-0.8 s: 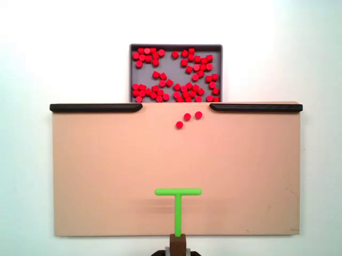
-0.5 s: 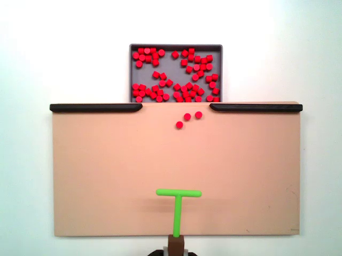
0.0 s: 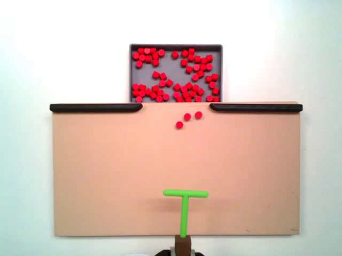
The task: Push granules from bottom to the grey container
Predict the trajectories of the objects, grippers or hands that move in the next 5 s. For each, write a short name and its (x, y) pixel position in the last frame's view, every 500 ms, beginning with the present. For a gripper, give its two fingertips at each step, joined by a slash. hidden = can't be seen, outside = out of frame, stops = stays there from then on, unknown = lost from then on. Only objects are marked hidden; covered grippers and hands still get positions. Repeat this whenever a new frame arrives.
green T-shaped pusher with brown handle: (184, 220) (178, 220) (174, 221) (173, 221) (175, 222) (185, 220) (193, 207) (196, 186) (192, 178) (189, 170) (190, 150)
red cylindrical granule: (179, 125) (179, 125) (179, 125) (179, 125) (179, 125) (179, 125) (179, 125) (179, 125) (179, 125) (179, 125) (179, 113)
red cylindrical granule: (187, 116) (187, 116) (187, 116) (187, 116) (187, 116) (187, 116) (187, 116) (187, 116) (187, 116) (187, 116) (187, 109)
black robot gripper: (173, 247)/(193, 250) (168, 248)/(188, 249) (164, 248)/(185, 249) (163, 249)/(183, 250) (164, 249)/(184, 250) (175, 247)/(195, 248) (184, 232)/(203, 232) (187, 208)/(206, 208) (184, 199)/(203, 199) (181, 190)/(199, 190) (182, 170)/(200, 170)

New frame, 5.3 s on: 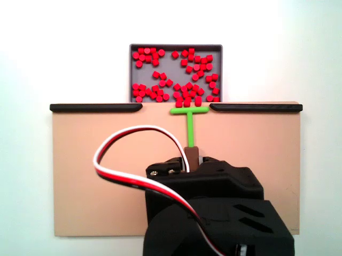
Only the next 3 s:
green T-shaped pusher with brown handle: (191, 137) (193, 113) (172, 123) (173, 162) (179, 197) (175, 203) (172, 203)
red cylindrical granule: (179, 104) (177, 86) stops
red cylindrical granule: (186, 103) (185, 93) stops
red cylindrical granule: (198, 103) (203, 91) stops
black robot gripper: (183, 157)/(201, 157) (185, 134)/(203, 134) (163, 147)/(182, 147) (162, 186)/(183, 187) (168, 220)/(189, 221) (163, 226)/(184, 228) (160, 227)/(181, 228)

